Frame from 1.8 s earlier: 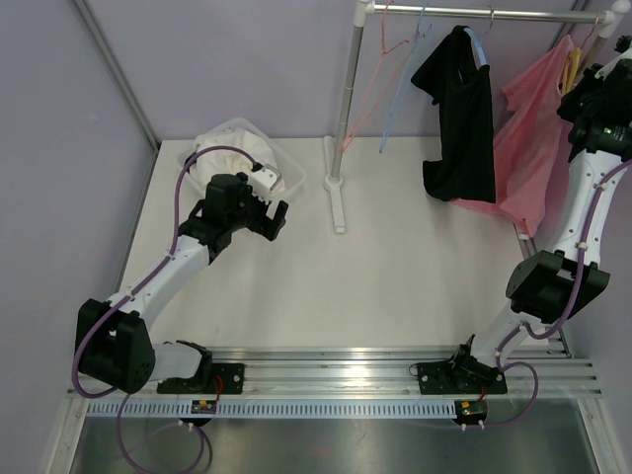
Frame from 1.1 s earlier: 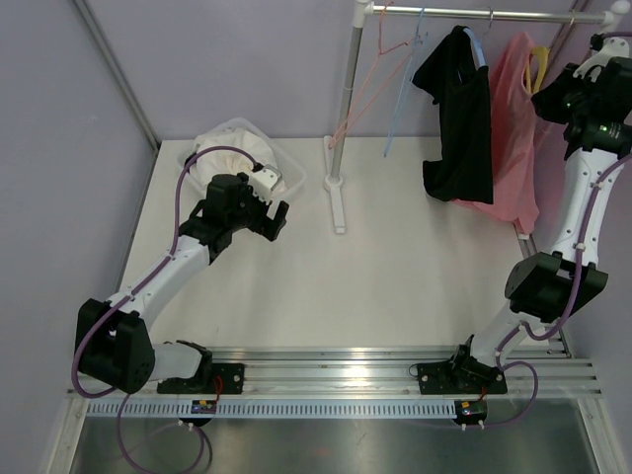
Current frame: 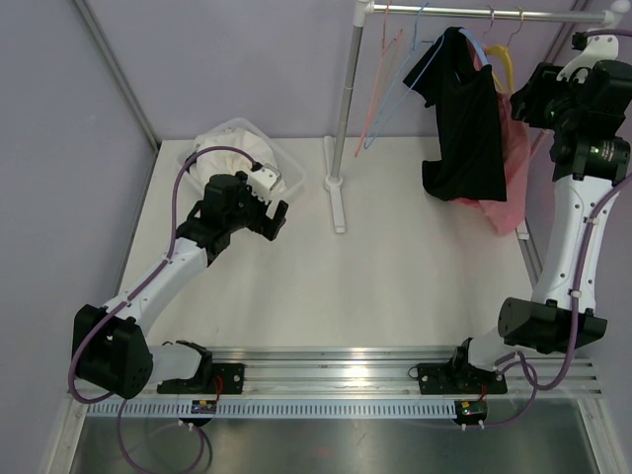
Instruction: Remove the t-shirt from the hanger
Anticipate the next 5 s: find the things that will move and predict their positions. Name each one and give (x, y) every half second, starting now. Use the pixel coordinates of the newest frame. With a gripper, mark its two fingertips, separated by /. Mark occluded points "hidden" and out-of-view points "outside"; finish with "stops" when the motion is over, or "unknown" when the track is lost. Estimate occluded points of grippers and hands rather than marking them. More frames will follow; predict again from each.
black t-shirt: (461, 118) (457, 117) (459, 117) (460, 117) (463, 117) (463, 116) (458, 113) (451, 111) (443, 110) (445, 140) (455, 181)
light blue plastic hanger: (478, 60) (476, 59) (477, 59) (477, 59) (478, 59) (478, 59) (473, 57) (465, 54) (459, 52) (459, 81) (474, 120)
robot's right gripper: (512, 97)/(537, 99) (504, 70)/(527, 71) (478, 42)/(499, 44) (477, 28)/(495, 29) (472, 31)/(484, 32) (476, 37)/(483, 37) (478, 36)/(479, 36) (448, 31)/(449, 31) (459, 24)/(460, 24) (452, 63)/(453, 63) (472, 92)/(473, 92)

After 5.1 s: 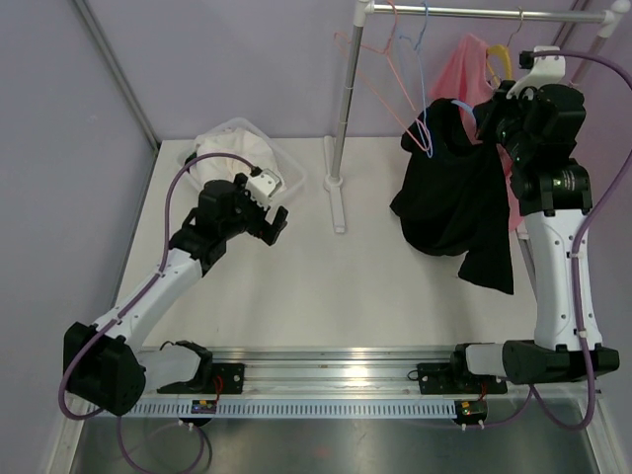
black t-shirt: (458, 194) (466, 240) (469, 275) (454, 258) (438, 241) (397, 236) (359, 235) (337, 239) (318, 244) (304, 247) (304, 248)
light blue plastic hanger: (478, 131) (482, 180) (481, 217) (459, 199) (437, 181) (378, 178) (326, 180) (299, 189) (279, 199) (265, 205) (263, 204)
robot's left gripper: (260, 200)/(287, 222) (258, 198)/(285, 222) (260, 203)/(286, 231) (257, 203)/(284, 230) (253, 201)/(282, 228) (248, 198)/(278, 224) (248, 215)/(276, 248) (257, 215)/(282, 251) (258, 214)/(283, 249) (266, 218)/(288, 251) (278, 233)/(278, 233)
robot's right gripper: (478, 108)/(479, 108) (506, 180)/(507, 180) (471, 190)/(471, 190) (447, 179)/(447, 179) (428, 155)/(428, 155) (371, 150)/(372, 150) (314, 152)/(315, 152) (261, 173)/(261, 172) (254, 190)/(255, 190) (249, 185)/(250, 184) (245, 187)/(245, 186)

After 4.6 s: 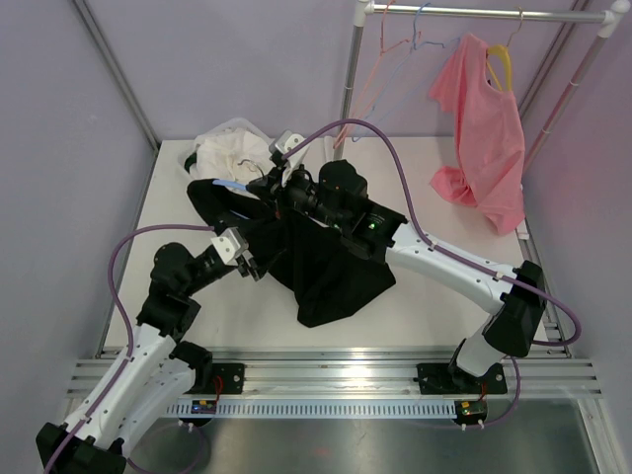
black t-shirt: (303, 247) (304, 248) (304, 248) (302, 244) (303, 243) (305, 245) (308, 246) (317, 248) stops
light blue plastic hanger: (264, 204) (263, 204) (262, 203) (266, 198) (273, 197) (273, 203) (279, 209) (295, 220) (304, 218) (301, 215) (297, 203)
robot's left gripper: (269, 222)/(286, 247) (276, 229)/(276, 229) (248, 205)/(248, 205) (235, 196)/(245, 207) (219, 188)/(239, 199) (214, 187)/(231, 193) (222, 190)/(222, 190) (219, 183)/(220, 183) (226, 186)/(226, 186) stops
robot's right gripper: (248, 185)/(249, 184) (244, 189)/(244, 189) (247, 186)/(248, 185) (254, 183)/(254, 182) (262, 178)/(263, 177) (261, 186)/(261, 186) (261, 190)/(261, 189) (276, 206)/(277, 206) (289, 206)/(289, 205) (290, 202)/(290, 201) (298, 191)/(298, 190)

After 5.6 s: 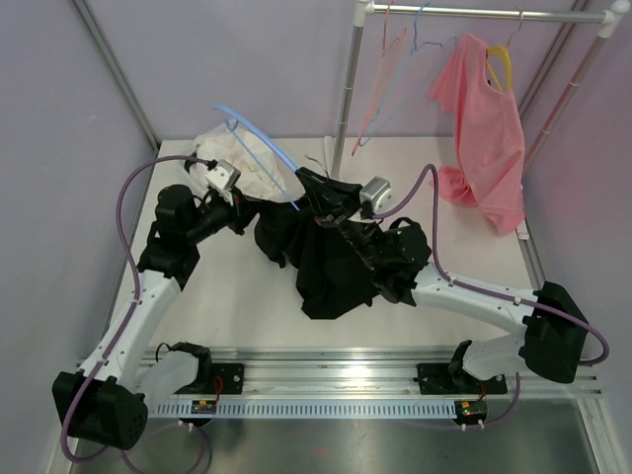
black t-shirt: (322, 255) (323, 257) (329, 254) (334, 254) (334, 259) (334, 265) (334, 265) (334, 265) (334, 272) (334, 279) (334, 278)
light blue plastic hanger: (290, 178) (303, 178) (313, 159) (307, 150) (298, 157) (289, 163) (290, 161) (301, 159) (307, 158) (314, 157) (327, 168)
robot's left gripper: (263, 201)/(264, 201) (279, 219)/(289, 233) (263, 218)/(285, 252) (281, 228)/(299, 266) (294, 240)/(308, 278) (305, 256)/(312, 274) (307, 263)/(307, 264) (325, 281)/(325, 281) (331, 302)/(331, 302) (330, 326)/(330, 326) (323, 295)/(324, 302)
robot's right gripper: (300, 169)/(301, 168) (304, 173)/(305, 173) (331, 131)/(332, 131) (303, 133)/(304, 133) (296, 130)/(297, 130) (288, 134)/(289, 134) (288, 134)/(289, 134) (303, 129)/(303, 129) (306, 128)/(307, 128) (316, 119)/(317, 118) (324, 123)/(324, 123)

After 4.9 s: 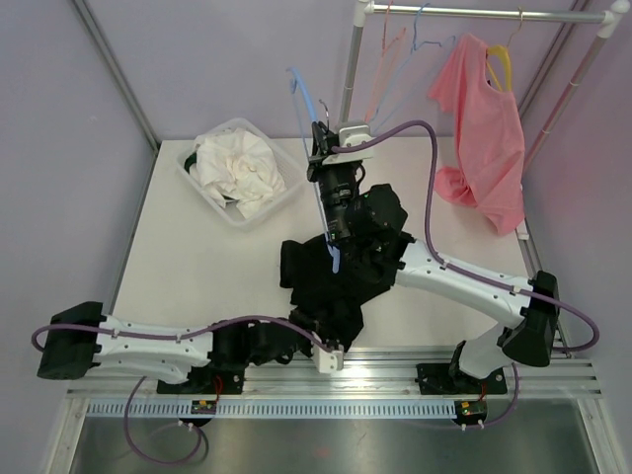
light blue plastic hanger: (320, 166) (350, 176) (374, 184) (380, 187) (378, 187) (384, 186) (387, 186) (383, 187) stops
robot's left gripper: (327, 312)/(327, 315) (319, 274)/(323, 292) (318, 271)/(324, 310) (326, 296)/(324, 329) (326, 298)/(326, 298) (316, 259)/(316, 260) (308, 253)/(320, 285) (317, 259)/(325, 296) (332, 288)/(332, 324) (332, 303)/(332, 303) (297, 229)/(297, 229)
robot's right gripper: (317, 121)/(318, 121) (352, 130)/(353, 130) (382, 145)/(383, 144) (385, 146)/(386, 146) (386, 145)/(387, 144) (395, 145)/(396, 144) (396, 145)/(397, 145) (392, 145)/(393, 145) (387, 146)/(388, 146) (381, 147)/(382, 147) (386, 146)/(387, 146)

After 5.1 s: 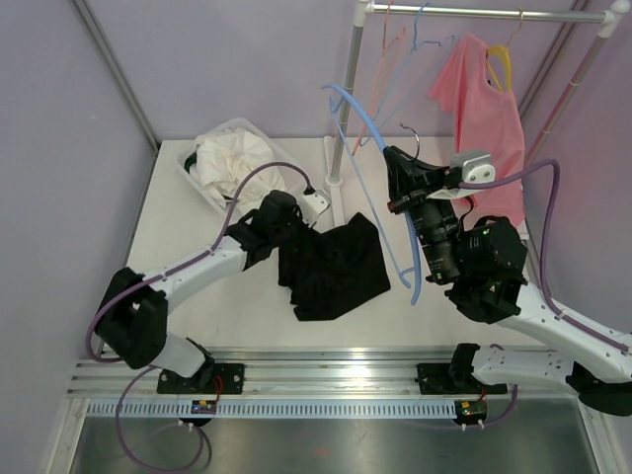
black t-shirt: (334, 268) (334, 268) (334, 268) (334, 268) (334, 268) (336, 266) (338, 263) (322, 253) (284, 207) (256, 174) (241, 166)
light blue plastic hanger: (382, 188) (387, 187) (386, 189) (385, 191) (387, 192) (394, 193) (402, 193) (408, 193) (421, 196) (431, 200) (434, 202)
robot's left gripper: (302, 231)/(302, 231) (301, 244)/(314, 263) (304, 241)/(320, 269) (320, 260)/(329, 293) (325, 275)/(334, 306) (335, 276)/(343, 307) (347, 283)/(348, 284) (323, 266)/(323, 267) (287, 192)/(288, 193) (227, 109)/(228, 109) (234, 133)/(235, 133)
robot's right gripper: (389, 146)/(390, 146) (396, 145)/(397, 145) (393, 147)/(394, 147) (391, 148)/(392, 148) (393, 149)/(394, 149) (401, 149)/(401, 148) (413, 150)/(414, 150) (422, 152)/(423, 152) (431, 158)/(432, 157) (441, 162)/(442, 162) (450, 164)/(450, 163)

